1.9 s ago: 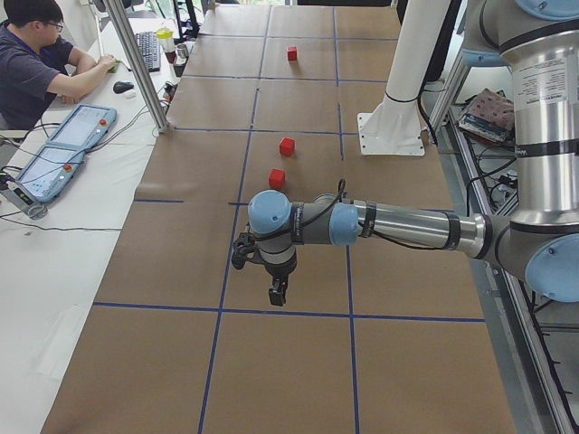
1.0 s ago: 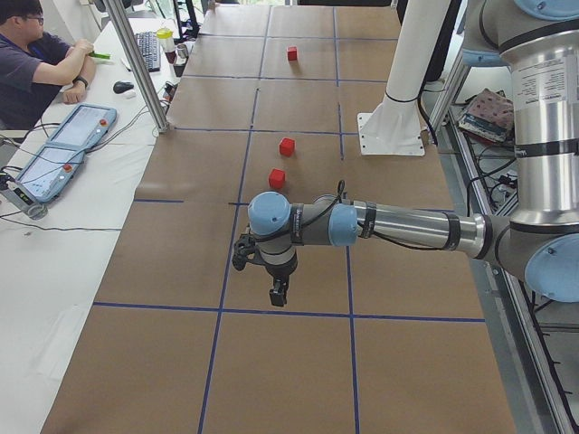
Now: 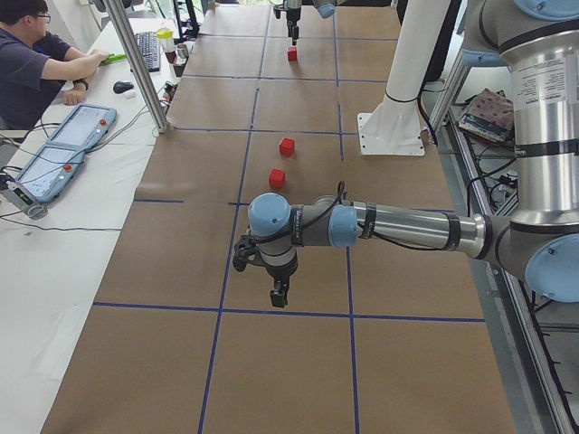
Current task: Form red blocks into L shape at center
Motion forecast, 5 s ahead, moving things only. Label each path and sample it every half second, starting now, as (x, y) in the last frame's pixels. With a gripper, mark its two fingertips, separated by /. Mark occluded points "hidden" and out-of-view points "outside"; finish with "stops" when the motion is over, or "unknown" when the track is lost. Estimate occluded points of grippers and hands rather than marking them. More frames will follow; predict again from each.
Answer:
red cube: (292, 53) (292, 53) (292, 53) (291, 62) (290, 77) (289, 91) (290, 105) (293, 120) (295, 124) stops
robot's right gripper: (294, 49)/(290, 41) (293, 55)/(290, 47) (293, 61)/(290, 53) (292, 61)/(290, 56) (286, 62)/(284, 57) (284, 89)/(284, 84) (288, 120)/(289, 113) (291, 132)/(292, 124) stops

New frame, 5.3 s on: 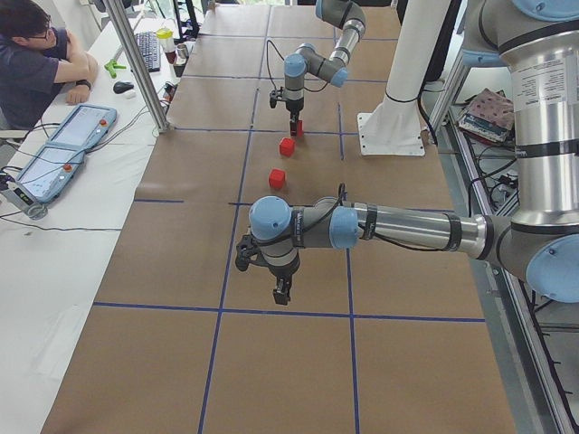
robot's left gripper: (286, 298)/(293, 268) (286, 298)/(293, 267) (283, 294)/(290, 264) (268, 280)/(278, 252) (242, 252)/(256, 226) (242, 225)/(257, 202) (255, 180)/(268, 160) (273, 155)/(282, 137) (284, 150)/(290, 135) (282, 151)/(287, 136) (282, 153)/(287, 139)
robot's right gripper: (293, 136)/(294, 127) (291, 134)/(293, 121) (282, 114)/(283, 102) (262, 85)/(263, 74) (260, 47)/(256, 37) (290, 20)/(284, 11) (310, 5)/outside stops

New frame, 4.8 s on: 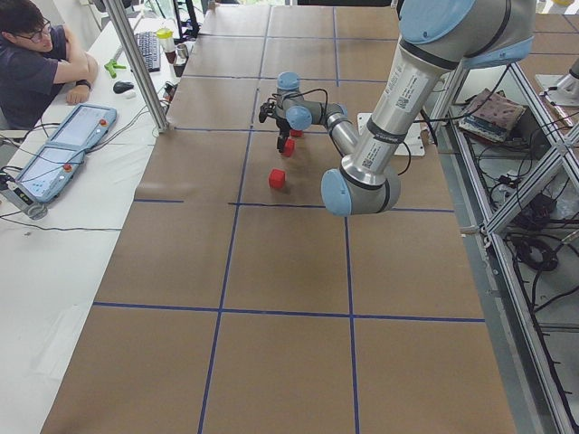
red cube: (287, 146) (286, 146) (285, 146) (284, 142) (278, 131) (278, 126) (281, 126) (283, 127) stops
robot's left gripper: (282, 152)/(287, 138) (283, 155)/(288, 142) (285, 156)/(289, 145) (283, 151)/(286, 143) (277, 136)/(277, 128) (280, 134)/(280, 126) (283, 135)/(283, 127) stops

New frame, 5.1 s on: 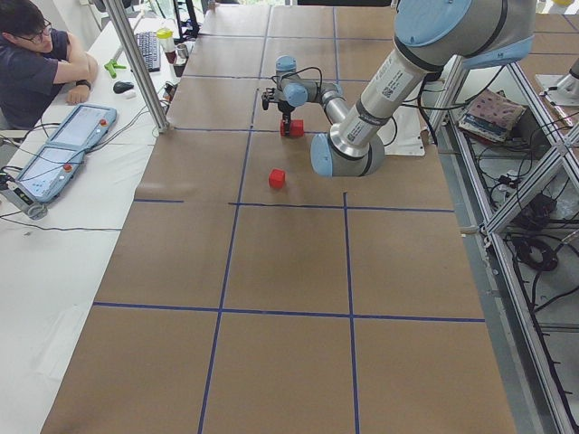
robot's left gripper: (287, 136)/(287, 128) (287, 135)/(287, 128) (287, 136)/(287, 127) (286, 136)/(287, 127) (280, 129)/(281, 116) (272, 134)/(277, 120) (263, 158)/(272, 143) (263, 175)/(272, 159) (266, 179)/(273, 164) (269, 182)/(275, 167) (275, 185)/(281, 170)

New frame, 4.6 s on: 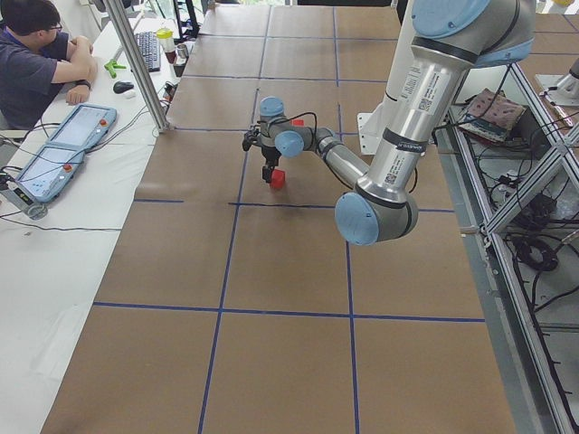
red cube: (277, 179) (277, 177) (278, 172) (278, 156) (278, 141) (279, 133) (282, 131) stops
robot's left gripper: (270, 183)/(276, 167) (275, 185)/(281, 171) (274, 176)/(278, 166) (276, 156)/(275, 147) (282, 145)/(274, 138) (285, 134)/(273, 131) (287, 135)/(275, 134) (290, 135)/(278, 133) stops

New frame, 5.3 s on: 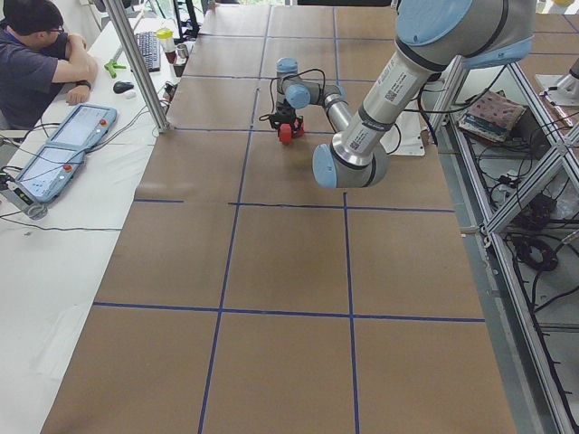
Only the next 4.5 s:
robot's left gripper: (292, 138)/(280, 137) (292, 138)/(280, 137) (292, 138)/(279, 137) (292, 138)/(278, 137) (293, 136)/(274, 133) (296, 127)/(276, 124) (302, 129)/(284, 119) (293, 152)/(285, 136) (275, 189)/(279, 171) (264, 251)/(275, 227)

